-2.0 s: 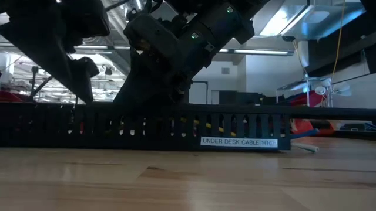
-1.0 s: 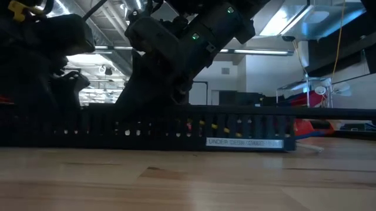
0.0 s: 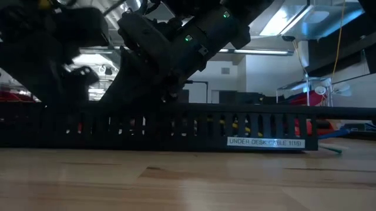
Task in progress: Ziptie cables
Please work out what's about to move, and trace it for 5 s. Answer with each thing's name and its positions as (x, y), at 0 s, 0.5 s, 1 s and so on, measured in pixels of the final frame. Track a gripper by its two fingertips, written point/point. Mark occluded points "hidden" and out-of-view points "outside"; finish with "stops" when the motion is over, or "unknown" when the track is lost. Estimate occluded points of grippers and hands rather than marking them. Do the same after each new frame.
black slotted cable tray: (157, 126) (158, 126) (158, 127) (158, 127) (158, 127) (158, 127) (157, 127) (165, 127) stops
bundle of coloured cables: (183, 125) (184, 125) (184, 126) (184, 126) (185, 126) (185, 125) (184, 125) (192, 126) stops
black zip tie: hidden hidden hidden hidden (41, 100) hidden hidden hidden hidden hidden (54, 100)
robot's left gripper: (83, 119)/(56, 110) (70, 125)/(45, 122) (73, 129)/(58, 126) (69, 132)/(46, 126) (62, 104)/(34, 91) (70, 108)/(47, 96) (74, 123)/(45, 119) (83, 129)/(64, 126) (85, 126)/(57, 120) (76, 117)/(49, 109) (74, 103)/(49, 94)
robot's right gripper: (100, 117)/(116, 124) (102, 119)/(118, 126) (92, 115)/(108, 123) (96, 123)/(112, 129) (94, 122)/(111, 129) (92, 120)/(110, 128) (90, 118)/(108, 126) (84, 113)/(103, 122) (88, 116)/(107, 124) stops

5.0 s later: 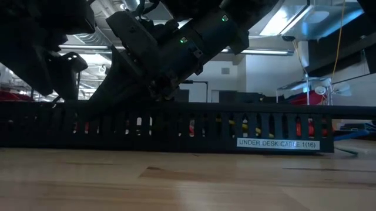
robot's left gripper: (74, 103)/(49, 94) (73, 103)/(46, 93) (72, 103)/(45, 93) (72, 104)/(45, 93) (72, 104)/(45, 94) (72, 104)/(45, 94) (72, 104)/(45, 94) (72, 104)/(45, 94) (79, 101)/(55, 91) (79, 98)/(56, 89) (61, 64)/(28, 48)

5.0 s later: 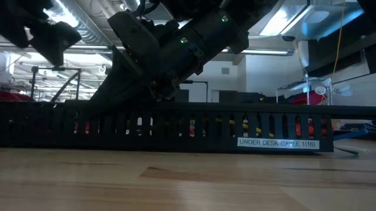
black slotted cable tray: (164, 127) (164, 127) (164, 127) (164, 127) (164, 127) (167, 126) (173, 126) (170, 120) (169, 120) (171, 126) (171, 128)
robot's left gripper: (61, 64)/(28, 48) (59, 86)/(27, 75) (68, 103)/(39, 97) (61, 113)/(28, 108) (67, 120)/(38, 118) (68, 138)/(46, 140) (79, 132)/(59, 130) (77, 120)/(45, 111) (77, 114)/(46, 104) (89, 94)/(56, 78) (98, 84)/(79, 67)
robot's right gripper: (89, 116)/(107, 125) (89, 116)/(108, 125) (89, 116)/(108, 125) (89, 116)/(108, 124) (89, 116)/(108, 124) (85, 113)/(104, 122) (74, 108)/(94, 119) (77, 112)/(97, 121) (78, 116)/(98, 125) stops

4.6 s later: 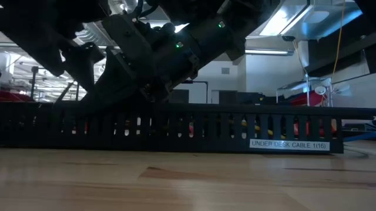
black zip tie: (59, 100) (58, 100) (54, 99) (45, 93) (40, 95) (43, 103) (46, 92) (53, 83) (61, 79) (61, 73) (62, 72)
robot's left gripper: (91, 89)/(61, 74) (96, 83)/(77, 64) (72, 94)/(51, 83) (9, 90)/outside outside outside outside outside (61, 49)/(40, 14) (64, 90)/(35, 74) (56, 111)/(22, 102)

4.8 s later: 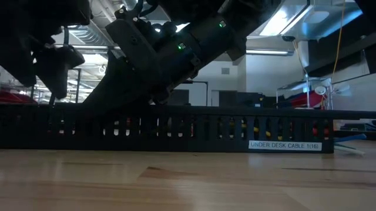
black slotted cable tray: (169, 128) (172, 128) (175, 128) (176, 128) (175, 128) (176, 128) (176, 128) (177, 128) stops
bundle of coloured cables: (194, 127) (197, 127) (199, 128) (201, 128) (200, 128) (200, 128) (200, 128) (202, 128) stops
black zip tie: (62, 72) hidden hidden hidden (65, 72) (64, 75) (63, 77) (59, 73) (54, 68) (47, 69) (40, 69)
robot's left gripper: (60, 97)/(29, 85) (58, 119)/(24, 114) (58, 131)/(38, 129) (83, 132)/(59, 128) (67, 102)/(39, 90) (55, 112)/(23, 104) (55, 125)/(22, 118) (59, 128)/(36, 124) (62, 130)/(31, 123) (34, 113)/outside (40, 119)/(7, 114)
robot's right gripper: (80, 117)/(98, 123) (80, 117)/(98, 123) (71, 107)/(90, 115) (81, 117)/(99, 122) (80, 117)/(98, 122) (81, 117)/(99, 122) (81, 117)/(98, 123) (69, 104)/(89, 113) (51, 113)/(74, 120) (57, 121)/(79, 126) (57, 121)/(79, 126)

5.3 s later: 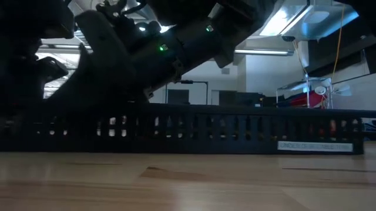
black zip tie: (35, 70) (36, 67) (28, 67) (26, 70) (24, 73) (16, 73) (18, 76) (15, 79) hidden (20, 82) (19, 92)
robot's left gripper: (41, 123)/(18, 120) (39, 127)/(10, 122) (28, 111)/outside (21, 108)/outside (37, 108)/outside (33, 108)/outside (29, 128)/outside (44, 127)/(7, 119) (47, 113)/(3, 98) (24, 106)/outside (21, 132)/outside
robot's right gripper: (41, 108)/(66, 116) (36, 117)/(63, 123) (40, 118)/(66, 123) (40, 119)/(66, 124) (40, 119)/(66, 124) (40, 119)/(66, 124) (38, 118)/(64, 124) (32, 110)/(59, 118) (37, 113)/(63, 119) (38, 115)/(64, 121) (38, 116)/(63, 123)

